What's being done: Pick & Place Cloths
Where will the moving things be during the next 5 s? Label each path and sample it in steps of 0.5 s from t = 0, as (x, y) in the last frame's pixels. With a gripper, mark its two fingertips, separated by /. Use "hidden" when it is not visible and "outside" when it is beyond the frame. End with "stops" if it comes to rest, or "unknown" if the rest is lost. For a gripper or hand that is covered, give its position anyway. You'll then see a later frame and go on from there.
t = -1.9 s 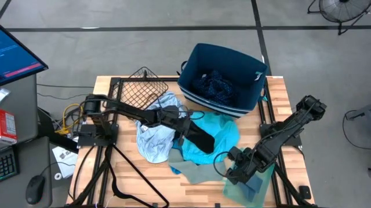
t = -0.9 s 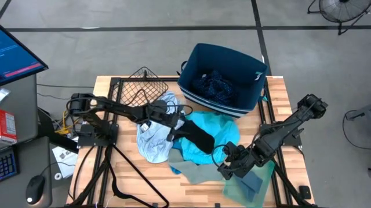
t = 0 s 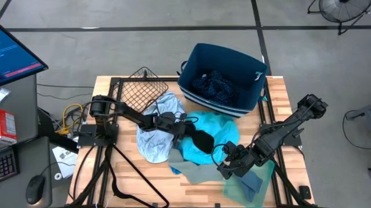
black sock: (197, 138) (195, 132) (189, 122) (182, 116) (177, 111) (179, 118) (177, 120) (175, 118) (170, 117) (176, 116) (204, 118)
robot's left gripper: (195, 134)/(194, 136) (194, 126)/(194, 126) (190, 116)/(190, 116) (185, 108)/(185, 108) (181, 102)/(181, 102) (179, 114)/(179, 114) (179, 113)/(179, 113) (179, 113)/(179, 113) (179, 112)/(179, 113) (179, 112)/(179, 112) (181, 113)/(179, 119)
robot's right gripper: (217, 169)/(225, 161) (215, 165)/(223, 157) (205, 133)/(214, 125) (198, 141)/(207, 133) (198, 133)/(205, 125) (192, 114)/(197, 102) (181, 118)/(184, 106) (174, 117)/(177, 105) (167, 118)/(168, 109) (169, 113)/(169, 113) (198, 105)/(198, 105)

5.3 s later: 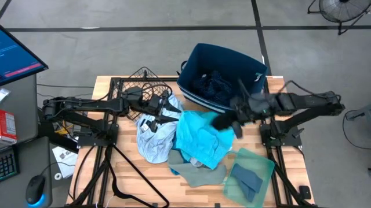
black sock: (224, 120) (246, 179) (252, 176) (250, 174) (247, 171) (250, 171) stops
robot's left gripper: (181, 113)/(179, 120) (181, 113)/(179, 119) (181, 111)/(179, 117) (181, 110)/(179, 117) (180, 113)/(178, 121) (180, 115)/(179, 123) (184, 121)/(185, 131) (184, 126)/(185, 134) (185, 131)/(185, 131) (176, 109)/(176, 109) (159, 94)/(159, 94)
robot's right gripper: (216, 124)/(216, 124) (238, 175)/(238, 175) (254, 180)/(254, 180) (254, 184)/(258, 181) (253, 177)/(263, 168) (254, 176)/(264, 167) (250, 175)/(261, 167) (248, 174)/(258, 166) (247, 173)/(257, 165) (242, 169)/(252, 162) (222, 162)/(232, 154)

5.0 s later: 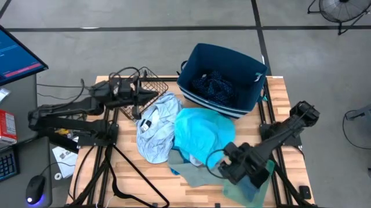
turquoise shorts: (205, 136) (205, 136) (205, 136) (205, 136) (205, 136) (205, 136) (205, 137) (205, 137) (185, 130) (135, 102) (99, 71)
robot's left gripper: (159, 94)/(159, 94) (168, 124)/(164, 132) (179, 128)/(180, 139) (172, 132)/(177, 139) (170, 133)/(176, 138) (179, 138)/(185, 142) (182, 143)/(188, 146) (190, 144)/(190, 145) (170, 120)/(170, 120) (108, 70)/(108, 70) (69, 39)/(69, 39)
robot's right gripper: (222, 162)/(232, 154) (221, 164)/(230, 155) (226, 170)/(232, 159) (230, 176)/(236, 164) (228, 177)/(235, 165) (227, 177)/(234, 166) (226, 177)/(233, 166) (222, 172)/(229, 161) (211, 170)/(216, 157) (202, 157)/(208, 145) (199, 154)/(206, 143)

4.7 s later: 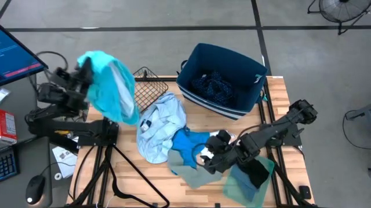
turquoise shorts: (111, 87) (107, 70) (122, 68) (128, 69) (132, 79) (135, 88) (136, 93) stops
robot's left gripper: (90, 57)/(90, 57) (82, 32)/(82, 32) (99, 19)/(99, 19) (129, 29)/(129, 29) (137, 49)/(137, 49) (138, 75)/(138, 75) (143, 96)/(143, 96) (147, 105)/(148, 105) (144, 97)/(149, 100) (142, 82)/(143, 83) (135, 89)/(135, 89)

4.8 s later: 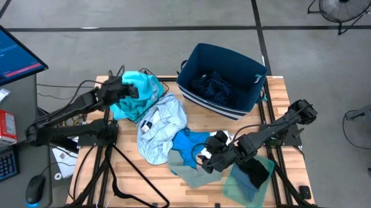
robot's left gripper: (133, 84)/(133, 84) (137, 94)/(137, 94) (145, 102)/(145, 102) (150, 94)/(150, 94) (144, 83)/(144, 83) (142, 82)/(143, 81) (143, 89)/(148, 88) (145, 100)/(148, 100) (136, 105)/(141, 104) (124, 98)/(129, 97) (133, 80)/(133, 80)
robot's right gripper: (198, 155)/(204, 144) (197, 154)/(204, 143) (197, 154)/(204, 143) (197, 154)/(203, 143) (197, 153)/(203, 142) (196, 152)/(202, 140) (196, 152)/(202, 141) (197, 152)/(203, 140) (197, 152)/(203, 140) (197, 151)/(203, 139) (194, 148)/(201, 136)

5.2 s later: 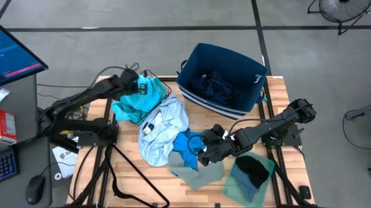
robot's left gripper: (137, 86)/(137, 86) (149, 101)/(149, 101) (149, 99)/(149, 99) (147, 89)/(147, 89) (145, 89)/(145, 89) (154, 98)/(154, 98) (168, 122)/(168, 122) (171, 115)/(171, 115) (178, 107)/(178, 107) (188, 105)/(188, 105) (180, 100)/(181, 103)
robot's right gripper: (195, 148)/(201, 136) (194, 144)/(201, 133) (194, 144)/(201, 133) (193, 144)/(200, 133) (194, 146)/(201, 135) (198, 158)/(203, 146) (218, 175)/(223, 163) (225, 185)/(230, 172) (226, 186)/(231, 174) stops

